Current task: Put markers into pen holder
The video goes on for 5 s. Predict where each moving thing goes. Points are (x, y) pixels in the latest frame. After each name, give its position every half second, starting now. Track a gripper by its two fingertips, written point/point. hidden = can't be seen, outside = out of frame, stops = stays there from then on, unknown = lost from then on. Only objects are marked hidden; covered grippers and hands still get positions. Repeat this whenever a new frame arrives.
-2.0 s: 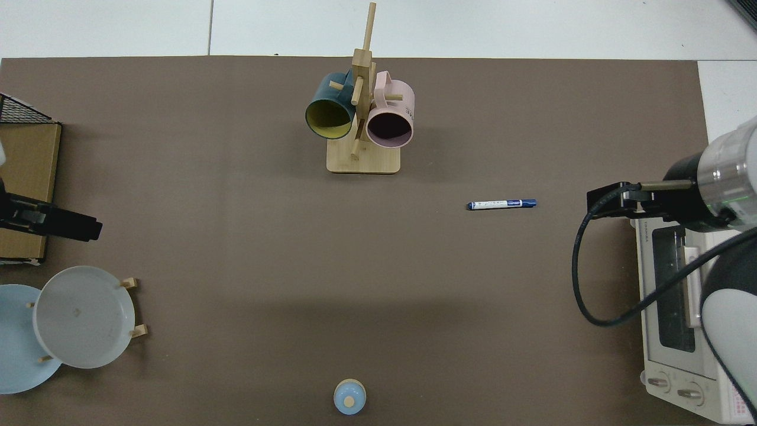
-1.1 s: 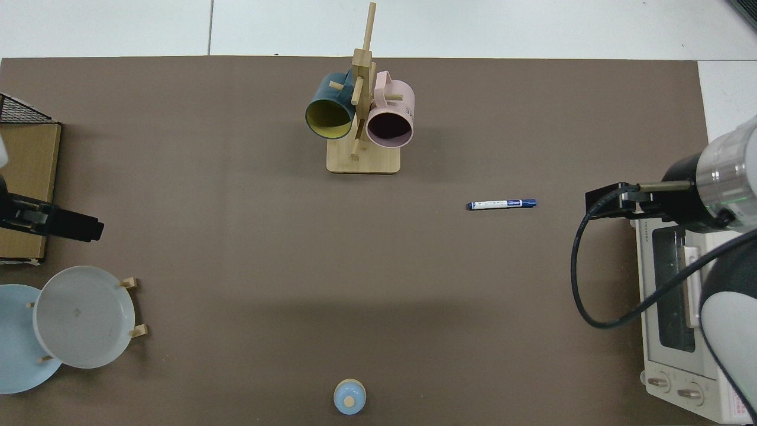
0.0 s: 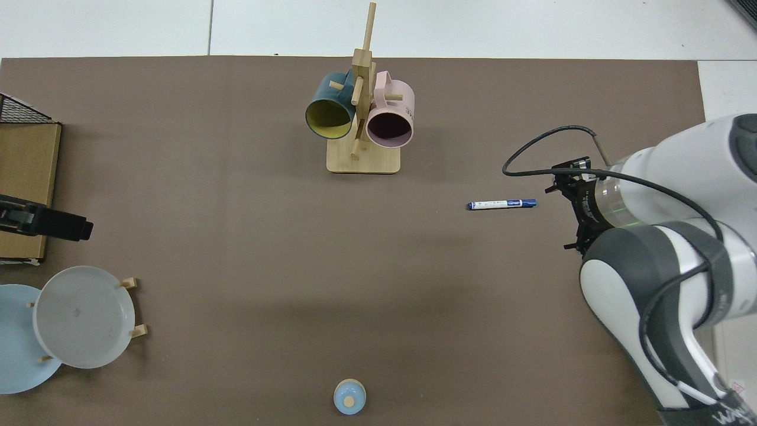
blue and white marker: (502, 205) (502, 205) (502, 205) (502, 205) (502, 206) (502, 206) (502, 209) (526, 223) (511, 244) (392, 279) (280, 298)
robot's left gripper: (86, 231)/(18, 218) (84, 232)/(16, 219) (84, 236)/(17, 223) (84, 236)/(17, 223) (84, 236)/(17, 223) (85, 238)/(18, 226) (84, 240)/(17, 227) (91, 240)/(25, 226) (90, 247)/(32, 220) (91, 277)/(64, 224) (186, 295)/(170, 239)
robot's right gripper: (558, 248)/(543, 200) (534, 240)/(527, 198) (523, 241)/(517, 202) (522, 237)/(515, 198) (518, 229)/(512, 191) (514, 214)/(512, 201) (521, 215)/(519, 207) (556, 232)/(553, 222) (491, 266)/(489, 255) (364, 308)/(364, 296) (299, 304)/(298, 293)

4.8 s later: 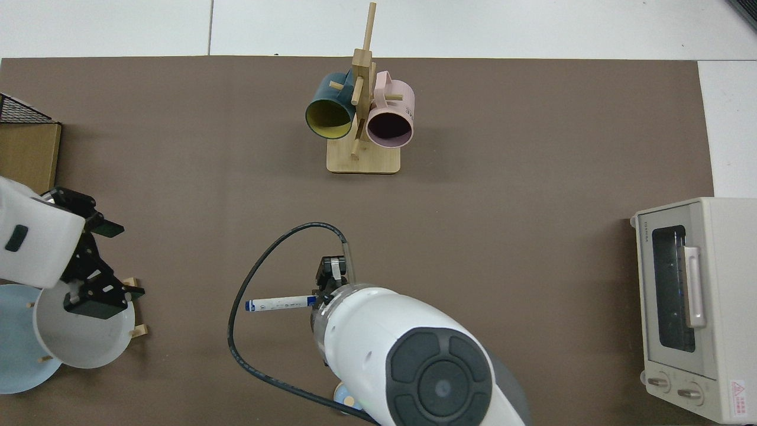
blue and white marker: (289, 303) (268, 290) (269, 283) (271, 280) (271, 280) (271, 281) (280, 279) (279, 275) (199, 255) (107, 233) (52, 220)
robot's left gripper: (137, 293)/(119, 235) (243, 305)/(232, 256) (270, 313)/(259, 267) (269, 296)/(265, 276) (270, 294)/(265, 275) (272, 291)/(269, 278) (275, 291)/(271, 281) (252, 286)/(248, 275) (178, 273)/(174, 262) (29, 245)/(23, 232) outside
robot's right gripper: (320, 307)/(319, 295) (296, 295)/(296, 284) (297, 292)/(297, 281) (299, 286)/(299, 275) (299, 286)/(299, 275) (300, 286)/(300, 275) (310, 281)/(310, 261) (419, 275)/(390, 224) (545, 247)/(492, 217) (603, 225)/(541, 217) (633, 207)/(568, 206)

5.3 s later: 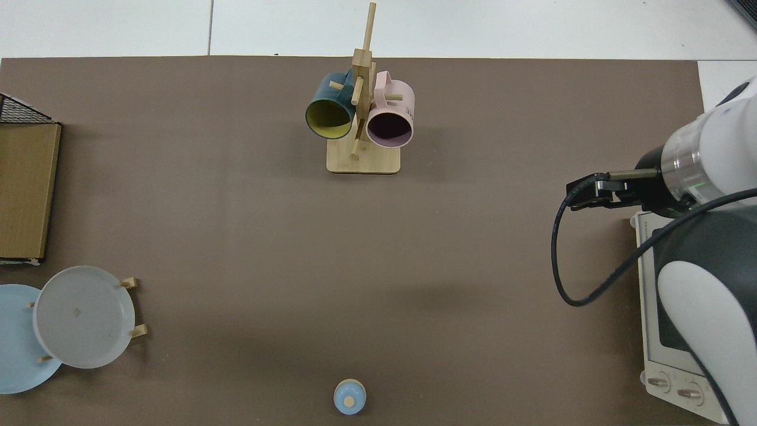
robot's right gripper: (642, 202)/(576, 202) (651, 203)/(585, 202) (655, 220)/(588, 216) stops

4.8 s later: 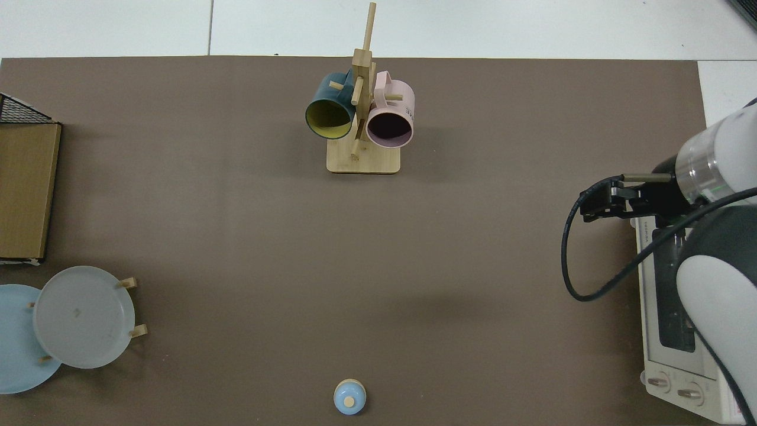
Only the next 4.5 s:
robot's left gripper: outside outside outside outside outside (86, 230)/(19, 206) (113, 236)/(49, 219) (84, 230)/(16, 215) (77, 227)/(6, 218) (85, 226)/(16, 218)

